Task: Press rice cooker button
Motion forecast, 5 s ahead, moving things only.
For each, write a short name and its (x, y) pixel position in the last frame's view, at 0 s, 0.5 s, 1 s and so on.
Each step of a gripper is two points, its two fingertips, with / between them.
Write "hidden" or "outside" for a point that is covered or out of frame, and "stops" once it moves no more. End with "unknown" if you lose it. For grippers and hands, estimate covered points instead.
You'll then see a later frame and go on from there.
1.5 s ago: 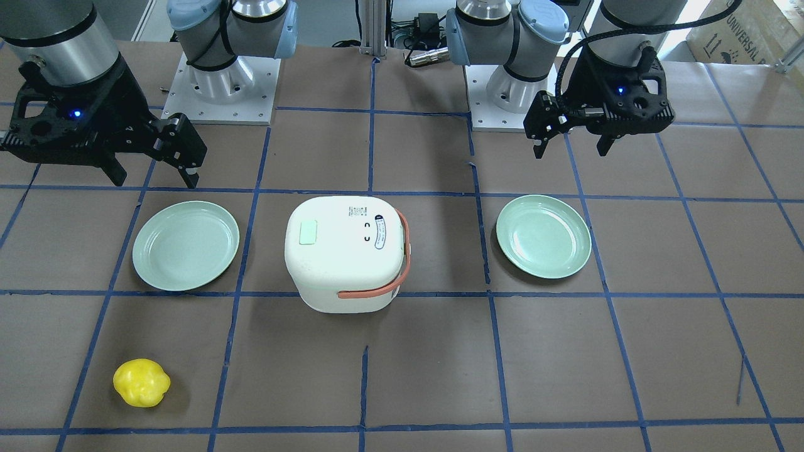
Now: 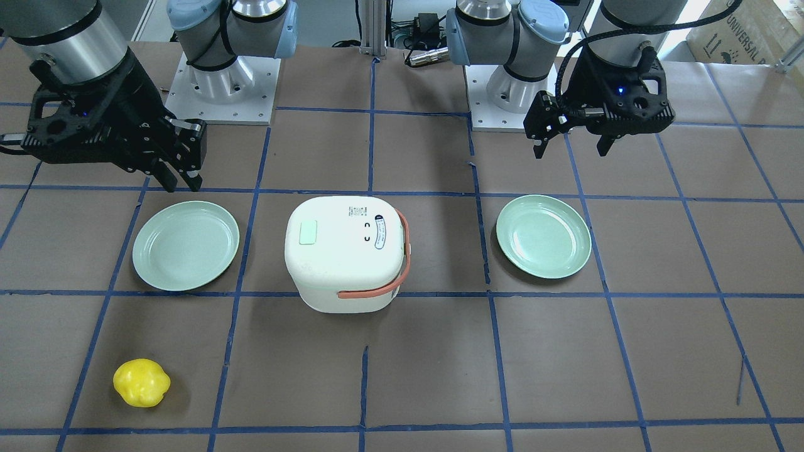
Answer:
robot's right gripper: (210, 186)/(197, 187) (266, 181)/(266, 181) (285, 192)/(285, 192) (295, 209)/(295, 210) (299, 218)/(299, 219) (307, 228)/(307, 228) stops

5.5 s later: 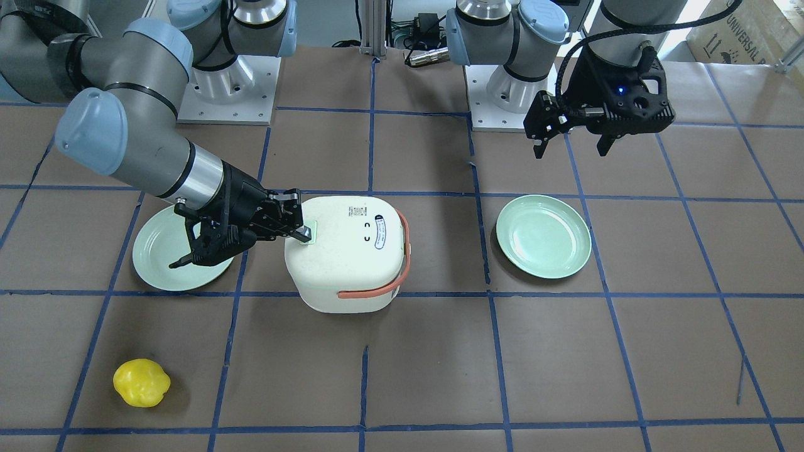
robot's right gripper: (309, 234)/(308, 234) (309, 234)/(309, 234) (308, 234)/(308, 234) (308, 234)/(308, 235) (308, 234)/(308, 234) (293, 206)/(268, 217) (236, 192)/(172, 204) (218, 159)/(147, 172) (205, 162)/(132, 172) (191, 184)/(124, 191) (198, 181)/(128, 190)

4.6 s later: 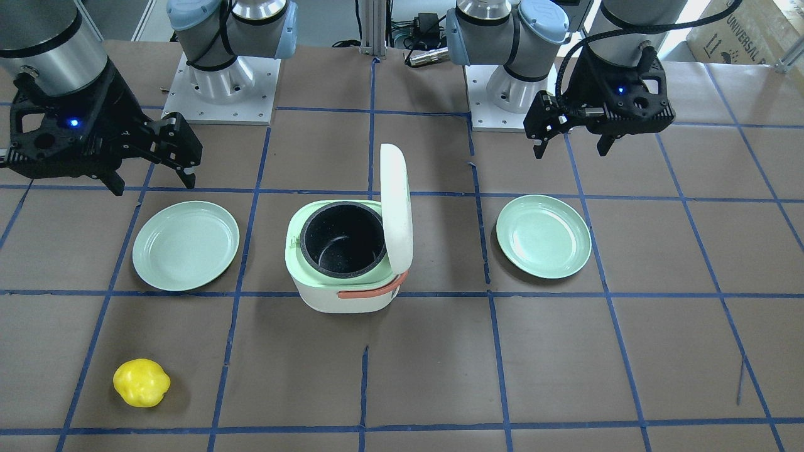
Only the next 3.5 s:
robot's right gripper: (193, 185)/(125, 192) (199, 181)/(129, 189) (209, 175)/(139, 185) (220, 166)/(152, 177) (216, 167)/(149, 177) (212, 166)/(145, 175) stops

